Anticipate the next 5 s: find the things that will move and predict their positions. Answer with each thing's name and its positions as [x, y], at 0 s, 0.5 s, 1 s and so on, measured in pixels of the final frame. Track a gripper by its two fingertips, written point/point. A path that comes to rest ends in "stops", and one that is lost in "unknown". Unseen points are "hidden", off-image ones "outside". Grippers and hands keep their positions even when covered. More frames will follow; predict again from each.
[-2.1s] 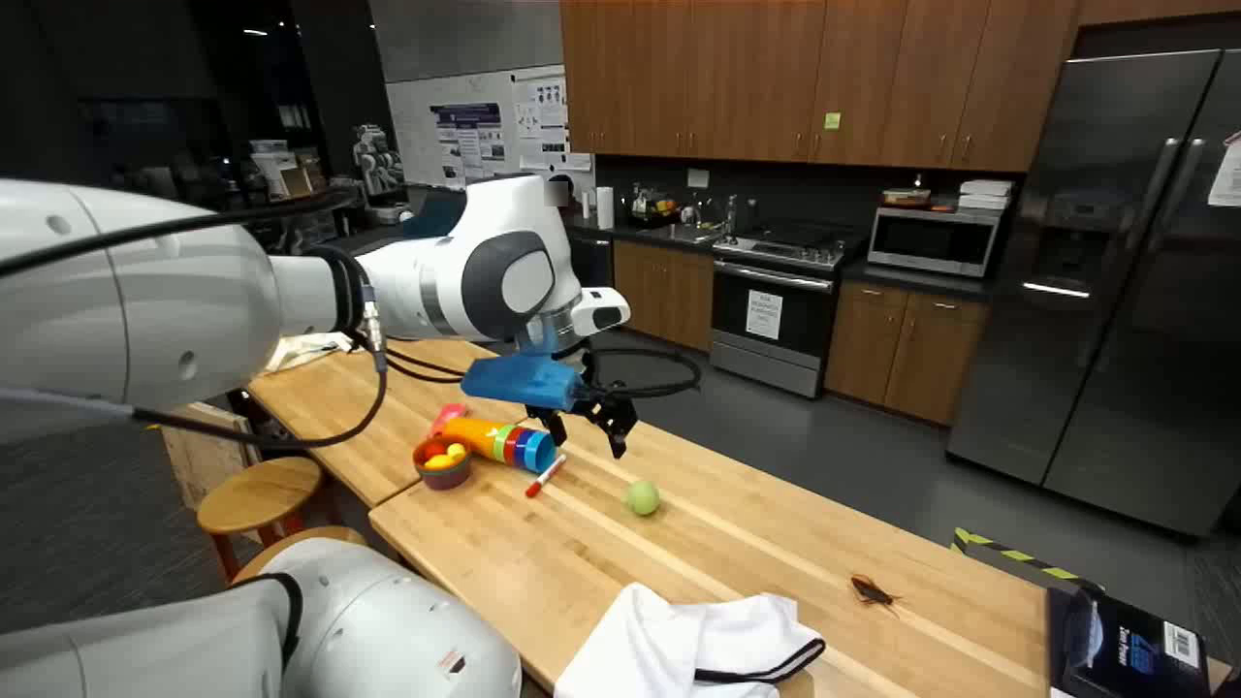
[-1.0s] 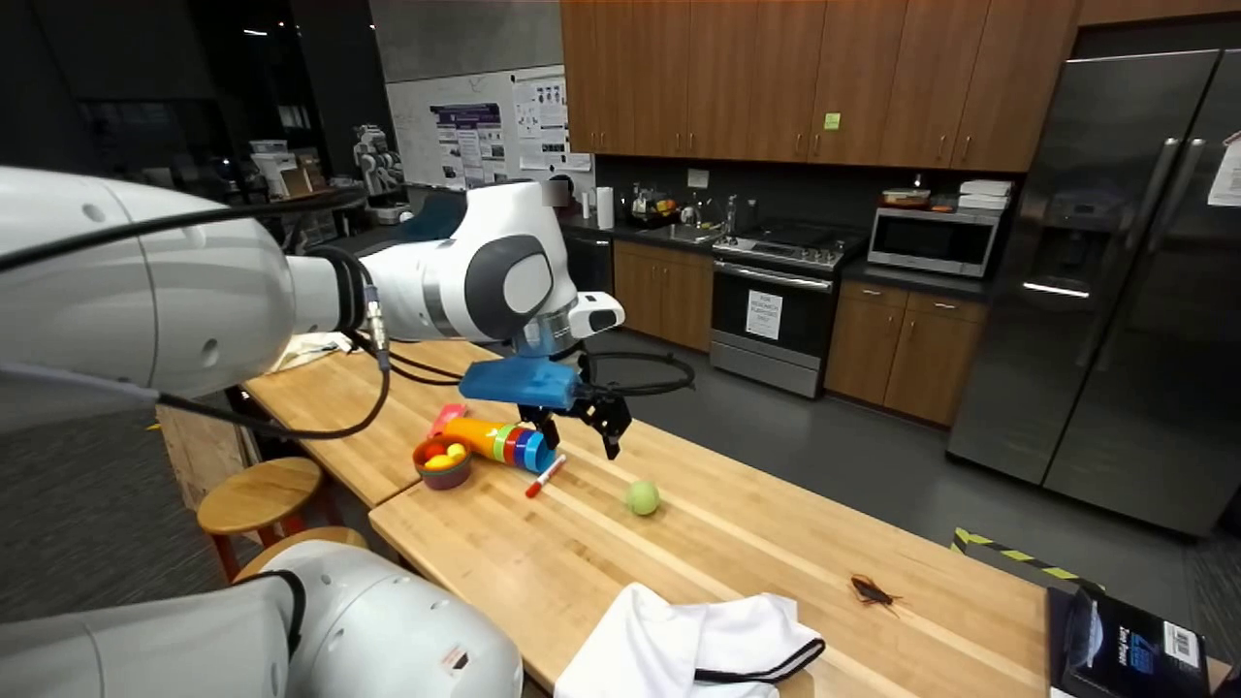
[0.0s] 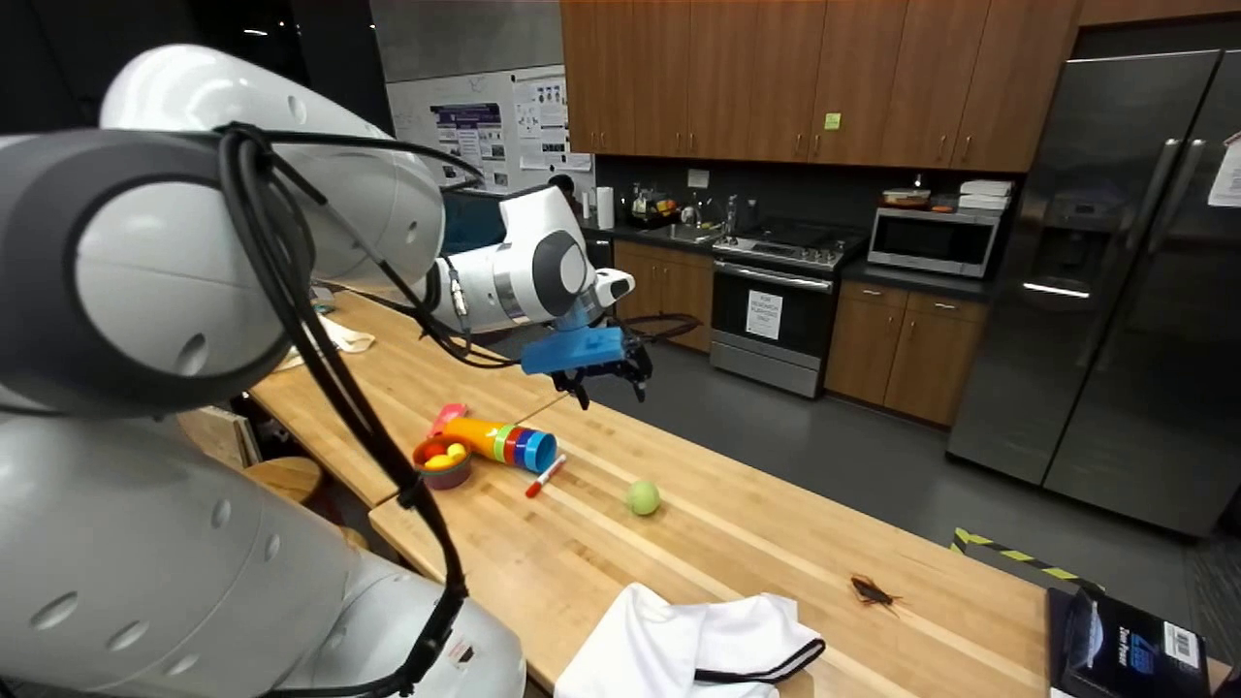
gripper: [641, 402]/[591, 409] [656, 422]/[606, 428] [639, 443]/[591, 448] [611, 447]/[564, 454] [578, 429]/[533, 440] [567, 448]/[524, 451] [565, 452]/[523, 452] [561, 462]/[520, 460] [558, 475]/[516, 473] stops

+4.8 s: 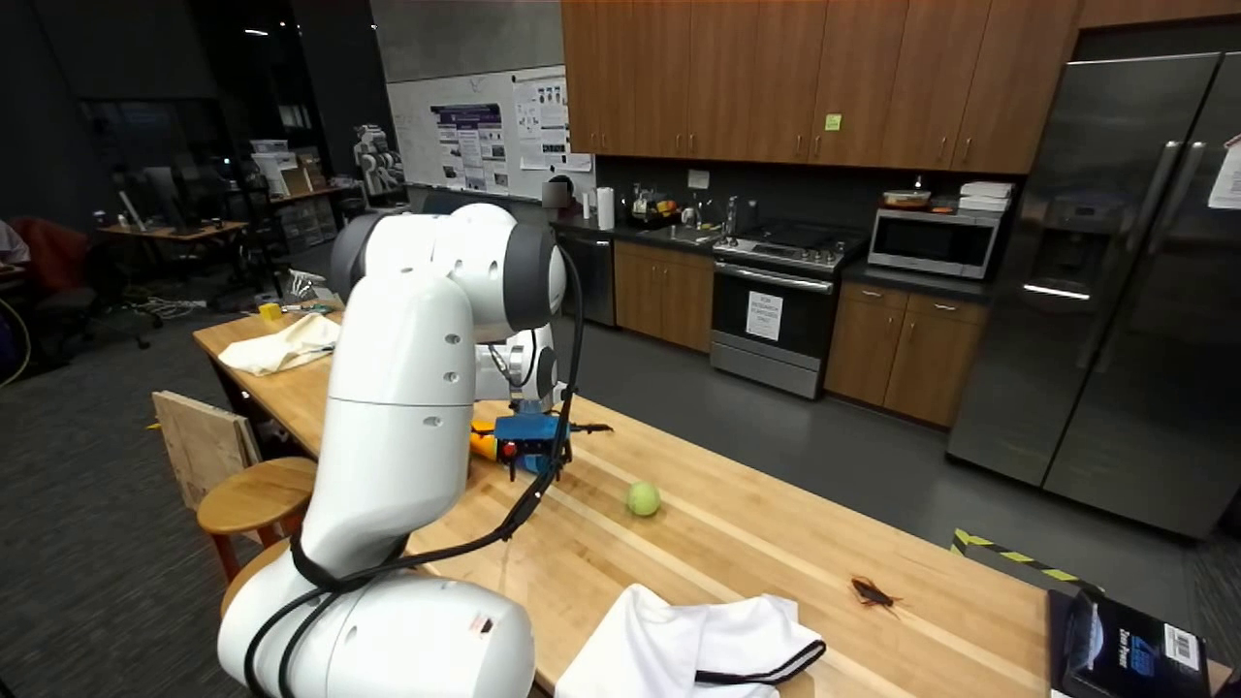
red and white marker: [545, 475] [545, 475] [545, 475] [545, 475] [538, 475] [525, 473] [525, 470] [545, 479] [570, 492] [605, 508] [649, 521]
stack of colorful cups: [500, 444] [500, 444] [500, 441] [500, 438] [494, 435] [476, 432] stops
gripper: [557, 479]/[516, 480] [554, 479]/[514, 479] [554, 490]/[515, 489] [554, 485]/[515, 484] [541, 484]/[518, 484] [526, 483]/[518, 483] [526, 484]/[518, 484] [543, 485]/[534, 487] [577, 497]/[568, 499] [604, 520]/[594, 521] [662, 509]/[651, 507]

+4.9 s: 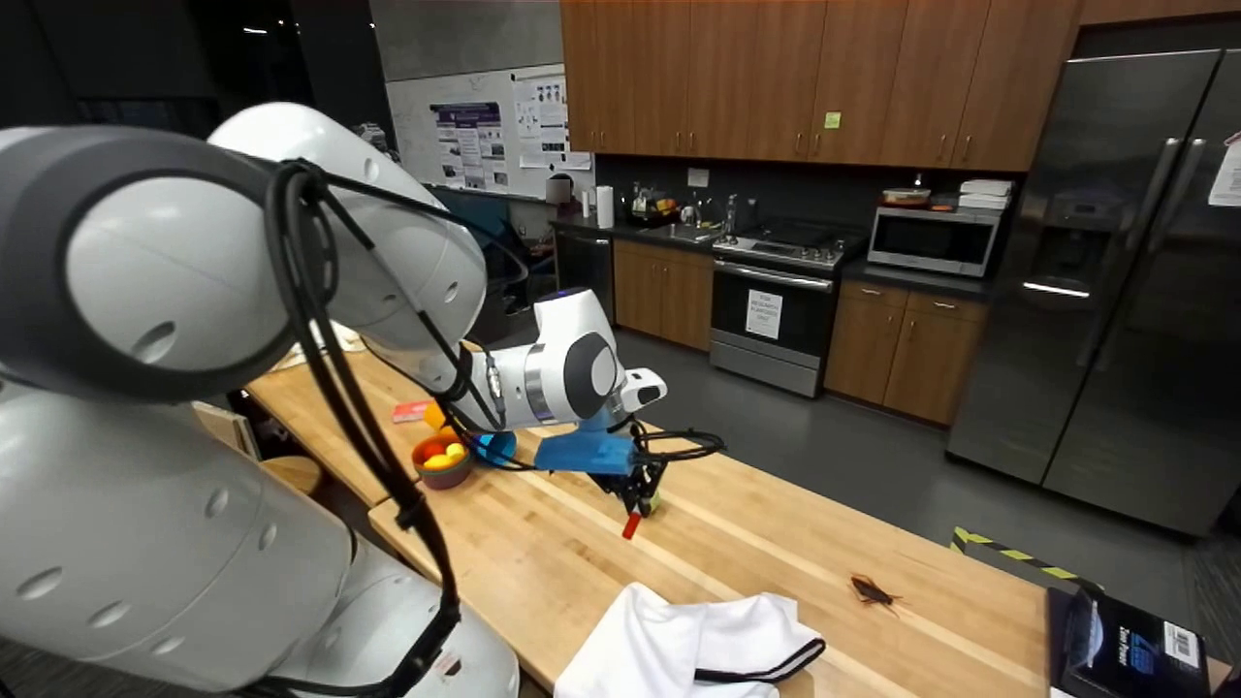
red and white marker: [642, 514] [668, 541] [695, 568] [691, 595] [691, 615] [699, 630] [711, 648] [729, 668] [737, 677] stops
gripper: [647, 515]/[637, 514] [684, 516]/[673, 513] [700, 574]/[688, 567] [689, 619]/[676, 612] [696, 627]/[683, 620] [706, 640]/[693, 634] [707, 669]/[683, 657] [716, 665]/[678, 648] [738, 614]/[677, 604] [737, 569]/[679, 568] [725, 528]/[671, 532]

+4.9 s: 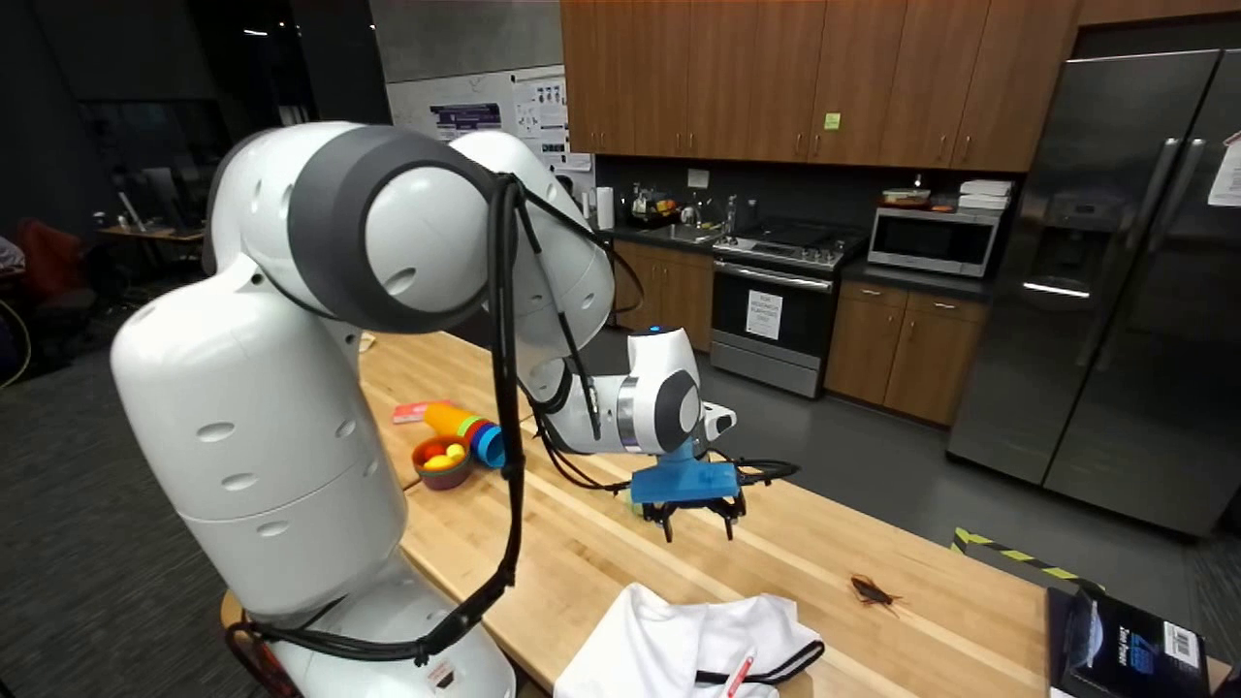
gripper: [729, 537]/[674, 540] [717, 522]/[669, 526] [716, 527]/[675, 531] [701, 528]/[692, 529] [689, 511]/[688, 511] [676, 499]/[676, 499] [665, 495]/[665, 495] [664, 508]/[664, 508] [669, 506]/[668, 506] stops

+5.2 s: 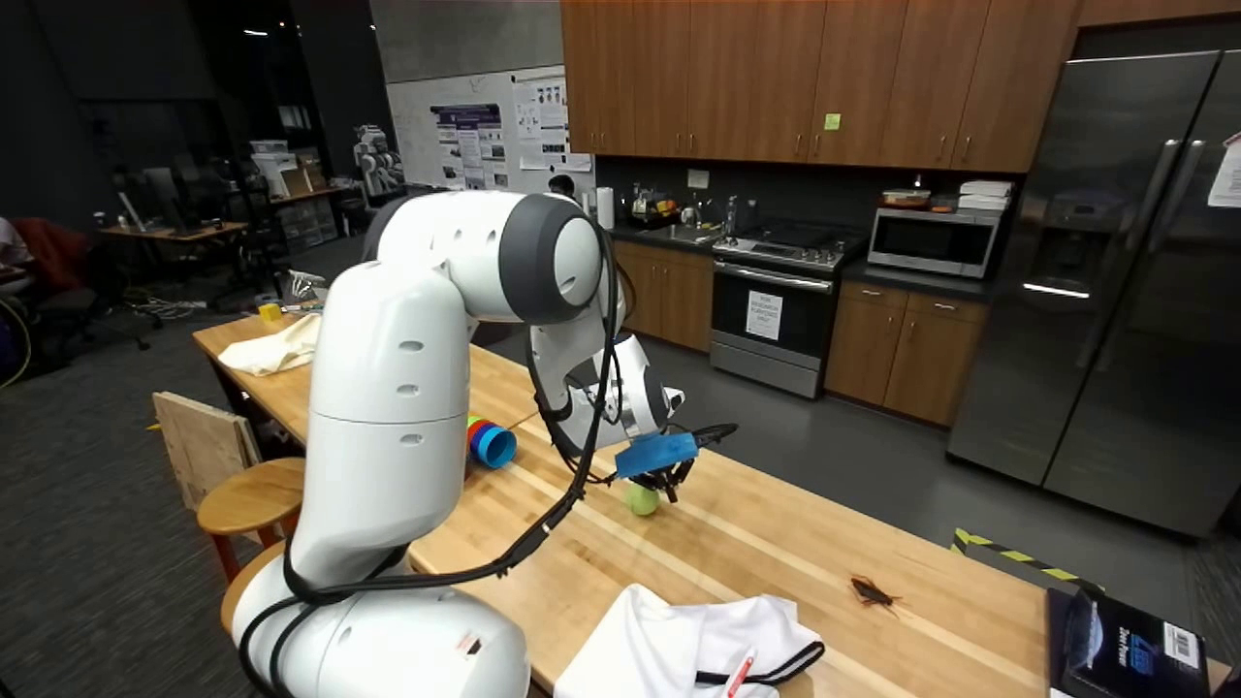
green tennis ball: [642, 498] [642, 498] [641, 498] [634, 497] [627, 496] [617, 496] [608, 496] stops
gripper: [675, 499]/[674, 499] [673, 497]/[672, 498] [662, 494]/[661, 494] [651, 494]/[651, 494] [652, 489]/[651, 489] [632, 479]/[632, 479] [649, 476]/[649, 476] [669, 498]/[669, 498] [675, 538]/[674, 538] [672, 534]/[672, 534] [672, 527]/[672, 527]

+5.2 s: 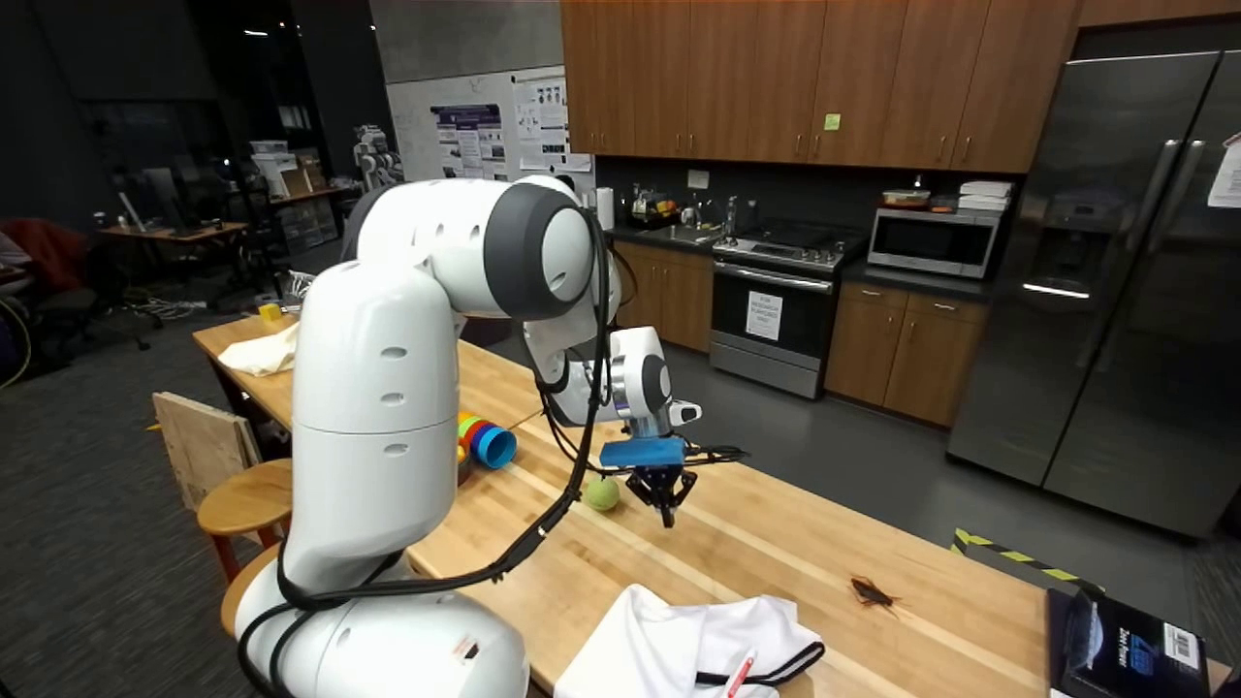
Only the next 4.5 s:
green tennis ball: [601, 493] [601, 493] [601, 493] [565, 486] [517, 476] [482, 473] stops
gripper: [671, 525]/[671, 525] [661, 516]/[660, 516] [642, 498]/[642, 498] [599, 490]/[599, 490] [617, 471]/[617, 471] [637, 500]/[636, 500] [578, 503]/[578, 503] [541, 483]/[541, 483] [543, 467]/[542, 467] [577, 442]/[576, 442]

